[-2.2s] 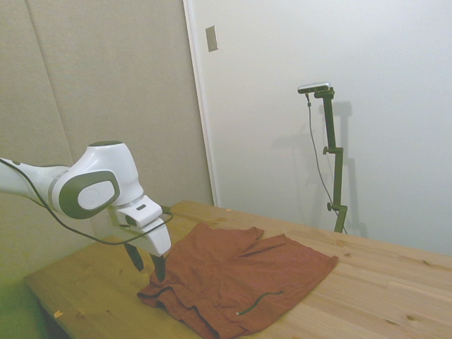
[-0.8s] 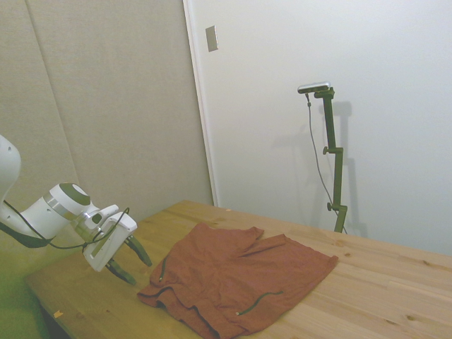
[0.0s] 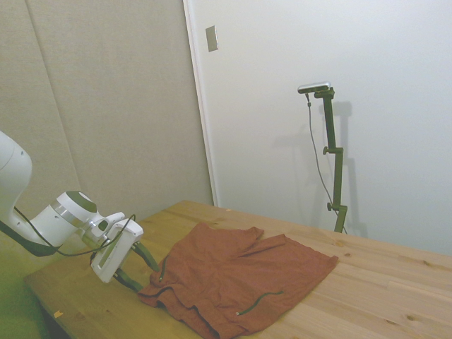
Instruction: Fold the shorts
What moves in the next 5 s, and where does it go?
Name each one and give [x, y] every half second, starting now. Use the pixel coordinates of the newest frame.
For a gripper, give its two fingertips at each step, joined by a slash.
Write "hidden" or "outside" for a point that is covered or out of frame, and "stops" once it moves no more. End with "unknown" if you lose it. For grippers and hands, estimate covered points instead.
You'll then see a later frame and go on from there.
gripper: [156, 270]/[143, 289] [158, 273]/[145, 293] [156, 284]/[148, 294] [154, 288]/[152, 290] [152, 278]/[152, 278] [170, 255]/[170, 255] [176, 239]/[176, 239] [187, 245]/[187, 245] [200, 283]/[200, 283] [193, 284]/[193, 284] [195, 318]/[195, 318]

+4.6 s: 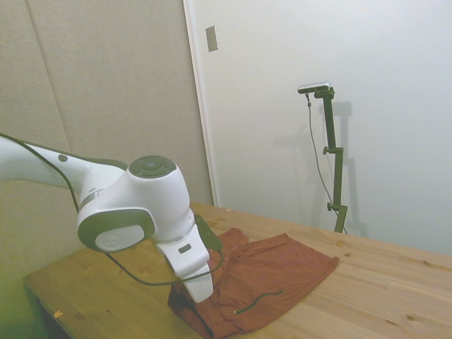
gripper: [192, 289]/[192, 289] [195, 320]/[195, 319] [200, 328]/[193, 313] [193, 287]/[178, 271] [172, 265]/[158, 270] [178, 250]/[169, 265] [172, 247]/[163, 260] [167, 254]/[157, 266] [187, 255]/[177, 267] [196, 256]/[185, 268] [193, 261]/[187, 268]

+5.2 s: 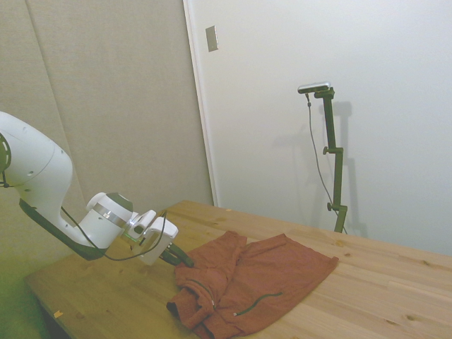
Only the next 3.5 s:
rust-red shorts: [246, 282] [246, 282] [249, 282] [253, 284] [256, 286] stops
gripper: [192, 263]/[187, 268] [190, 267]/[190, 267] [212, 249]/[212, 249] [250, 236]/[250, 236] [273, 247]/[273, 247] [301, 260]/[300, 260] [337, 273]/[326, 266] [303, 245]/[283, 240]

